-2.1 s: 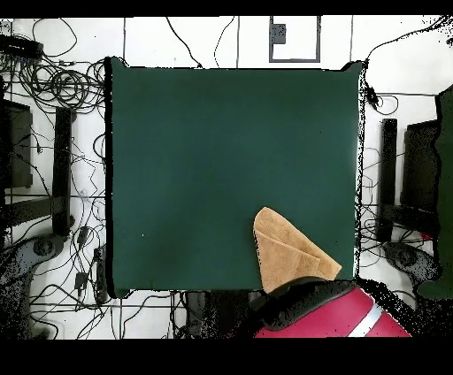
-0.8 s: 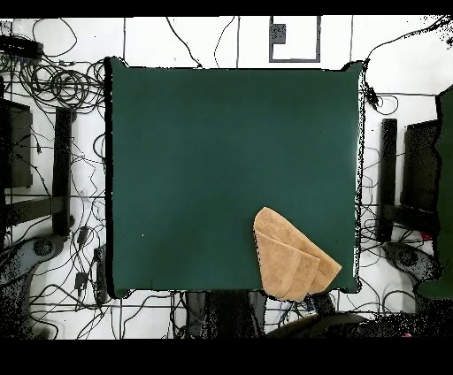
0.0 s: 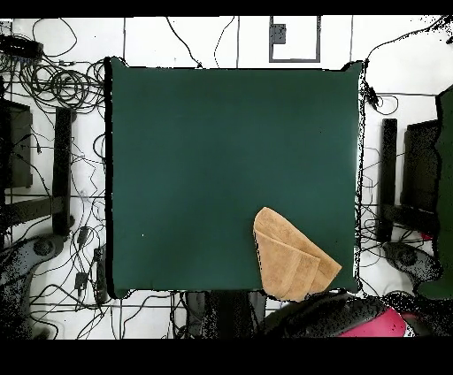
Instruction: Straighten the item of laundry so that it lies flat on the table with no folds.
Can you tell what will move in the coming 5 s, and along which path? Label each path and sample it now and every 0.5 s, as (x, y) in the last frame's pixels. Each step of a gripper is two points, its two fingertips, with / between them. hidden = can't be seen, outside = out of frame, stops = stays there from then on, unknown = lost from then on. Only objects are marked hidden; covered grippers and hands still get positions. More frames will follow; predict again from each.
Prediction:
red and black robot gripper: (324, 306)/(340, 308) (326, 296)/(341, 299) (328, 287)/(343, 290) (329, 283)/(343, 286) (330, 280)/(343, 283) stops

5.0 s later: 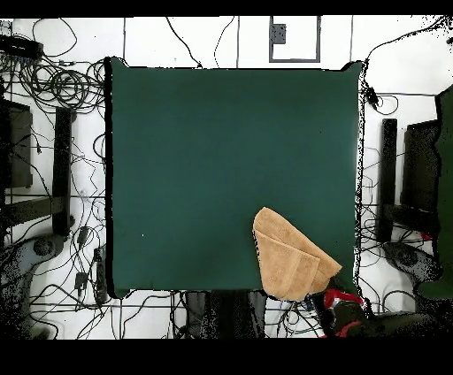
red and black robot gripper: (331, 277)/(344, 280) (331, 276)/(344, 279) (330, 275)/(344, 277) (329, 274)/(343, 275) (329, 273)/(343, 273) (328, 273)/(343, 273) (328, 274)/(342, 275) (329, 276)/(341, 277) (330, 277)/(340, 279) (329, 270)/(338, 270) (329, 264)/(338, 261)

